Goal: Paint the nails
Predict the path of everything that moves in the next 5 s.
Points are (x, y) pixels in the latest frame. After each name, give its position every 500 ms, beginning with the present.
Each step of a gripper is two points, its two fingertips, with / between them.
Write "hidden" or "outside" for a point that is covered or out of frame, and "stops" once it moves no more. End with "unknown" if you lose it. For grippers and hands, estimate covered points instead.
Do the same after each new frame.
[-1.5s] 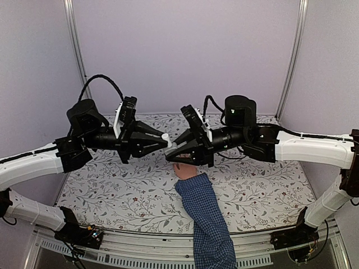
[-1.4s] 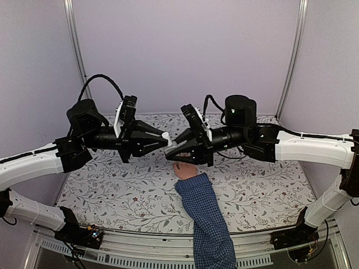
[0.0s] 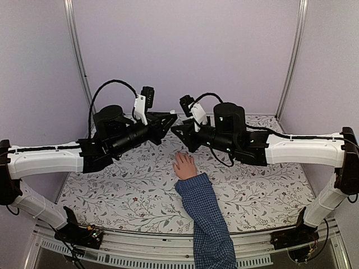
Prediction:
clear nail polish bottle: (177, 126) (177, 131) (176, 136) (175, 143) (173, 154) (172, 153) (174, 142) (175, 130) stops
white brush cap: (173, 115) (173, 120) (173, 126) (172, 134) (168, 144) (168, 142) (169, 132) (172, 120) stops
robot's left gripper: (173, 115)/(175, 116) (174, 116)/(176, 117) (167, 110)/(177, 117) (164, 120)/(164, 138) (174, 142)/(169, 156) (174, 144)/(173, 149) (173, 121)/(175, 124) (175, 117)/(177, 119) stops
robot's right gripper: (173, 128)/(177, 125) (173, 128)/(177, 125) (173, 133)/(176, 130) (170, 155)/(170, 150) (169, 165)/(167, 160) (168, 163)/(167, 158) (169, 139)/(170, 134) (172, 134)/(175, 130) stops

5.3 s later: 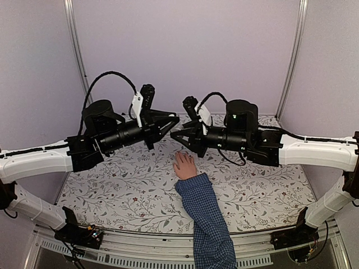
clear nail polish bottle: (176, 129) (181, 130) (176, 150) (176, 155) (176, 159) (176, 152) (176, 143) (176, 144) (178, 148) stops
white brush cap: (173, 119) (177, 120) (173, 141) (173, 145) (172, 148) (171, 142) (170, 134) (170, 135) (170, 139) stops
robot's left gripper: (176, 117)/(179, 120) (173, 116)/(177, 133) (173, 131)/(171, 149) (177, 143)/(175, 153) (176, 147)/(175, 152) (172, 131)/(172, 136) (171, 127)/(172, 133) (170, 123)/(173, 136) (172, 131)/(172, 144) (174, 140)/(174, 149) (173, 141)/(173, 145)
robot's right gripper: (173, 133)/(176, 129) (175, 135)/(177, 130) (173, 159)/(171, 153) (173, 167)/(171, 161) (173, 168)/(171, 162) (171, 153)/(171, 148) (172, 149)/(172, 144) (173, 149)/(173, 144) (174, 155)/(173, 149) stops

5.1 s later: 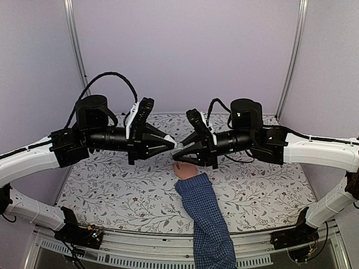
clear nail polish bottle: (177, 149) (177, 148) (177, 148) (177, 147) (182, 148) (188, 148) (191, 143) (192, 125) (193, 108) (194, 109) (192, 113)
white brush cap: (171, 141) (166, 136) (166, 136) (163, 133) (159, 131) (155, 129) (151, 130) (151, 139) (150, 148) (154, 150) (159, 152)
robot's left gripper: (173, 141)/(173, 145) (169, 136)/(169, 140) (168, 136)/(168, 140) (166, 134)/(166, 138) (166, 132)/(166, 136) (160, 129)/(161, 132) (151, 131)/(153, 133) (151, 151)/(153, 152) (149, 150)/(151, 151) (154, 151)/(155, 151) (160, 153)/(161, 154)
robot's right gripper: (174, 156)/(174, 151) (174, 156)/(174, 151) (174, 156)/(174, 151) (174, 155)/(174, 150) (174, 156)/(174, 151) (176, 161)/(175, 155) (194, 148)/(195, 144) (202, 127)/(203, 124) (190, 112)/(191, 109) (190, 113)/(191, 111) (189, 118)/(191, 115)

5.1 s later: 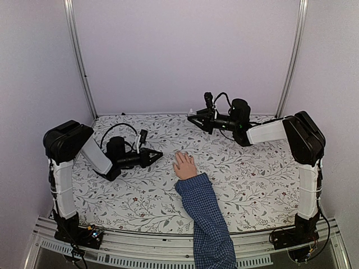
white brush cap: (161, 152) (164, 154) (166, 155) (167, 156) stops
robot's left gripper: (161, 154)/(162, 154) (165, 156)/(166, 157) (166, 155)/(167, 156) (167, 156)/(168, 157) stops

